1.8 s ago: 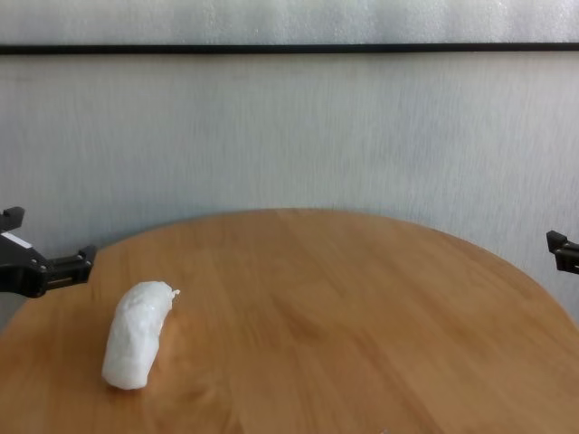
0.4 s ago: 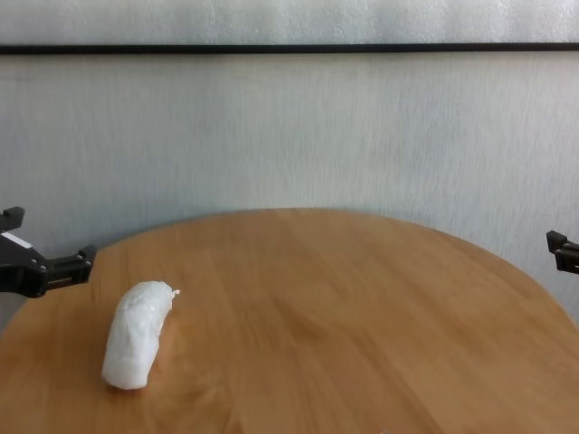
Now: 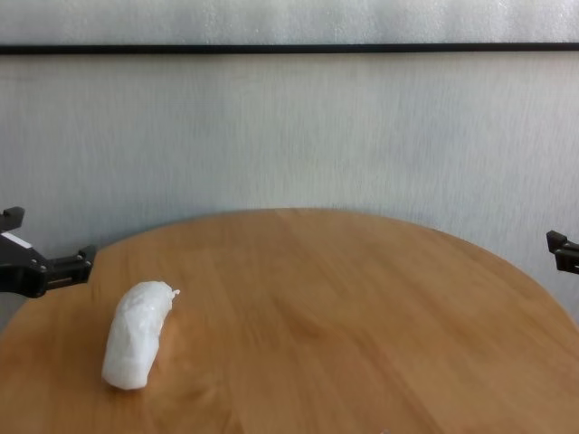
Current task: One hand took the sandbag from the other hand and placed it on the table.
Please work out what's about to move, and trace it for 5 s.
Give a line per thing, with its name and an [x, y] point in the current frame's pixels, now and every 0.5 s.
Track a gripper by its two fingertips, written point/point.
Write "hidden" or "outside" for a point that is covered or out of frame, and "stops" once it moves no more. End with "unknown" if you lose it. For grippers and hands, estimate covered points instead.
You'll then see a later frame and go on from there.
robot's left gripper: [21, 199]/[89, 235] [20, 197]/[89, 233] [34, 188]/[101, 224] [59, 201]/[123, 231] [62, 233]/[127, 252] [63, 261]/[131, 269] [68, 276]/[139, 283] [74, 296]/[146, 306] [80, 310]/[151, 320] [85, 318]/[155, 329] [89, 322]/[159, 333]

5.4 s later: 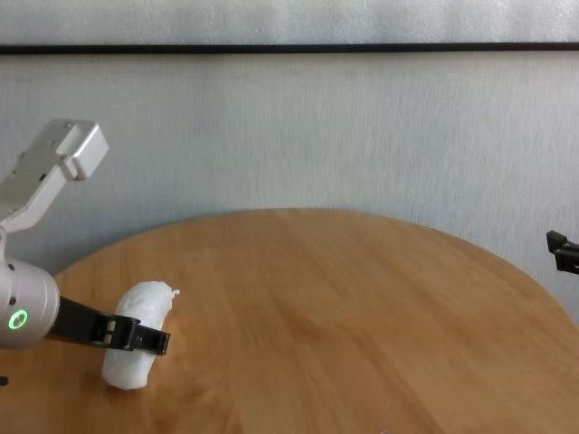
robot's left gripper: [88, 323]/[157, 334] [90, 324]/[158, 335] [94, 326]/[162, 337] [96, 329]/[163, 340] [97, 329]/[162, 341] [105, 330]/[155, 339] [111, 332]/[149, 339] [114, 332]/[146, 338] stops

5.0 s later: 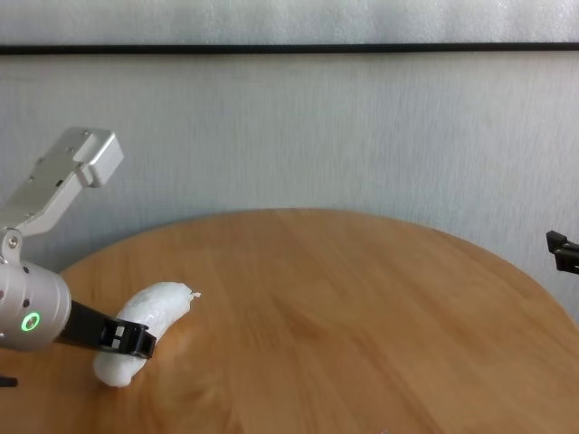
white sandbag: [141, 332] [142, 332] [147, 329] [163, 313] [175, 277] [211, 233] [245, 206] [260, 180] [277, 157] [291, 138] [315, 138]
robot's left gripper: [116, 332]/[144, 337] [116, 332]/[144, 337] [122, 331]/[150, 336] [134, 316]/[160, 321] [146, 278]/[173, 285] [177, 233]/[203, 243] [207, 204]/[233, 216] [226, 178]/[251, 189] [239, 158]/[265, 169] [253, 139]/[280, 151] [276, 137]/[303, 151]

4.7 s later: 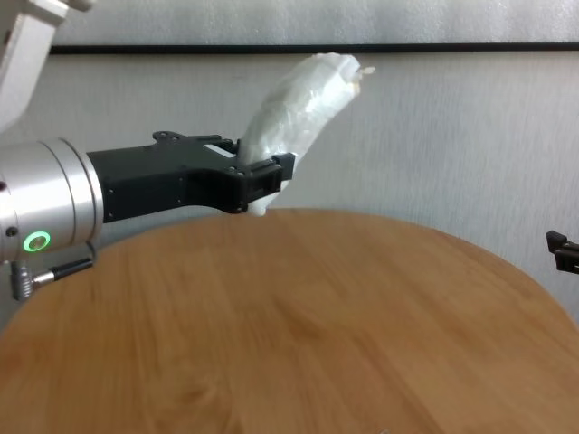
white sandbag: [296, 129] [327, 144] [328, 147] [329, 151] stops
robot's left gripper: [262, 136]/[289, 149] [286, 139]/[313, 156] [293, 144]/[320, 162] [290, 149]/[316, 167] stops
robot's right gripper: [543, 236]/outside [543, 236]/outside [543, 236]/outside [543, 236]/outside [543, 236]/outside [543, 236]/outside [543, 236]/outside [537, 231]/outside [505, 218]/[571, 185] [489, 193]/[552, 168] [509, 148]/[561, 142]

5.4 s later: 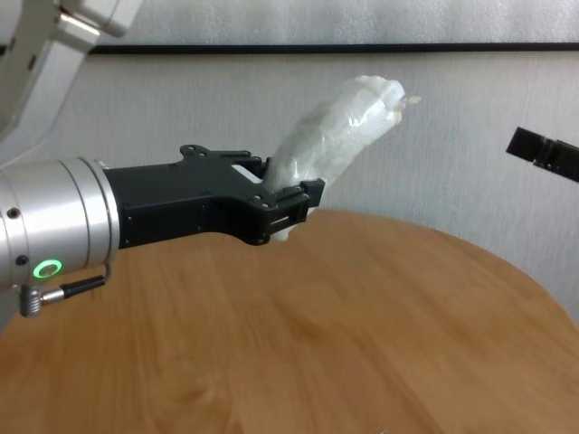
robot's right gripper: [508, 129]/[546, 140] [482, 107]/[506, 134] [434, 98]/[454, 134] [387, 103]/[408, 142] [360, 103]/[384, 143] [348, 99]/[372, 141] [337, 98]/[363, 141] [328, 93]/[355, 136] [322, 92]/[350, 135] [314, 96]/[344, 137] [311, 99]/[341, 137]

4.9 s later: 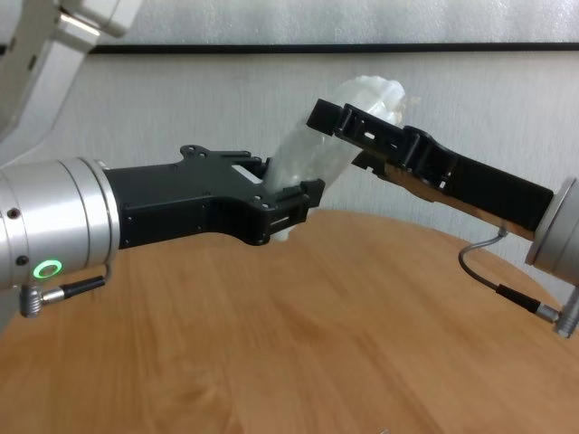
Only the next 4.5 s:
robot's left gripper: [289, 148]/[316, 166] [289, 148]/[316, 166] [289, 148]/[316, 166] [289, 148]/[316, 166] [289, 148]/[316, 166] [289, 148]/[316, 166] [285, 145]/[321, 169] [276, 140]/[331, 176] [271, 137]/[336, 179] [271, 137]/[336, 180]
robot's right gripper: [311, 98]/[342, 137] [313, 101]/[338, 134] [317, 106]/[335, 130] [318, 107]/[335, 129] [319, 106]/[335, 128] [320, 105]/[336, 127] [322, 103]/[339, 126] [324, 103]/[340, 126] stops

